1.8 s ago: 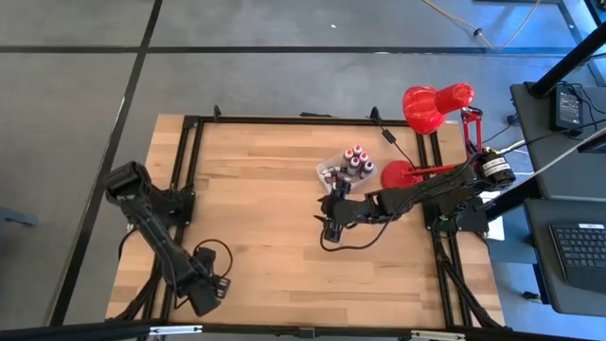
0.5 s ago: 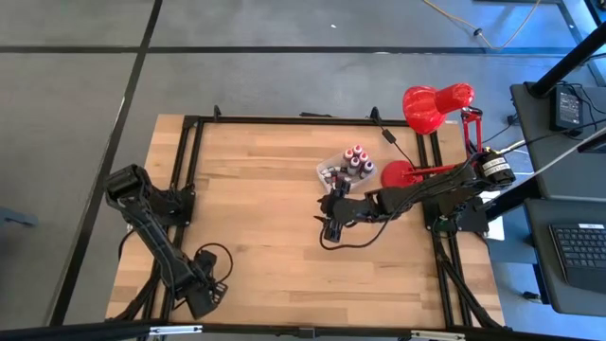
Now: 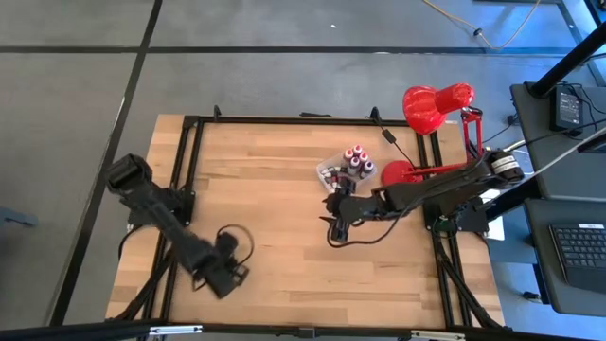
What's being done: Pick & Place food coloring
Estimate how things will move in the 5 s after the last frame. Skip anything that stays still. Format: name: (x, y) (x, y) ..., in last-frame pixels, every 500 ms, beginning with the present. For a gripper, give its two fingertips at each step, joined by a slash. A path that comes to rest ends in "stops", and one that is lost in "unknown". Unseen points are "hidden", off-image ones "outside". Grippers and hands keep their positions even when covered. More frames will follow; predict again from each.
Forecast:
clear plastic tub of food coloring bottles: (347, 170) (347, 170) (347, 170) (347, 170) (347, 170) (347, 170) (347, 170) (347, 170) (347, 166) (347, 156) (347, 156)
robot's left gripper: (230, 262)/(233, 264) (302, 194)/(304, 198) (330, 166)/(331, 169) (333, 173)/(334, 177) (330, 174)/(332, 179) (330, 174)/(331, 179) (337, 189)/(337, 196) (344, 205)/(346, 212) (340, 195)/(342, 201) (331, 175)/(334, 181) (315, 185)/(315, 192)
robot's right gripper: (319, 218)/(323, 203) (347, 216)/(354, 203) (345, 214)/(354, 204) (344, 212)/(353, 202) (344, 212)/(353, 202) (344, 212)/(353, 202) (351, 216)/(360, 205) (361, 205)/(372, 196) (361, 205)/(372, 196) (361, 205)/(372, 196) (373, 215)/(382, 203)

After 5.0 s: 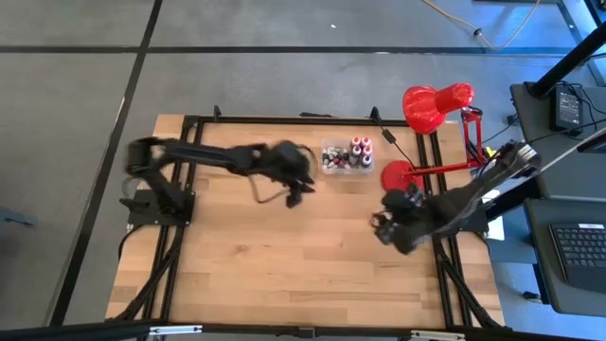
robot's left gripper: (315, 185)/(315, 192) (270, 178)/(269, 186) (251, 178)/(251, 186) (239, 176)/(237, 184) (237, 179)/(236, 186) (239, 173)/(239, 180) stops
robot's right gripper: (373, 215)/(382, 203) (351, 240)/(352, 225) (356, 221)/(357, 208) (363, 211)/(365, 199) (369, 201)/(370, 191) (372, 195)/(375, 186) (375, 194)/(378, 184) (376, 193)/(380, 182) (376, 194)/(380, 182) (381, 196)/(382, 183) (382, 203)/(382, 189)

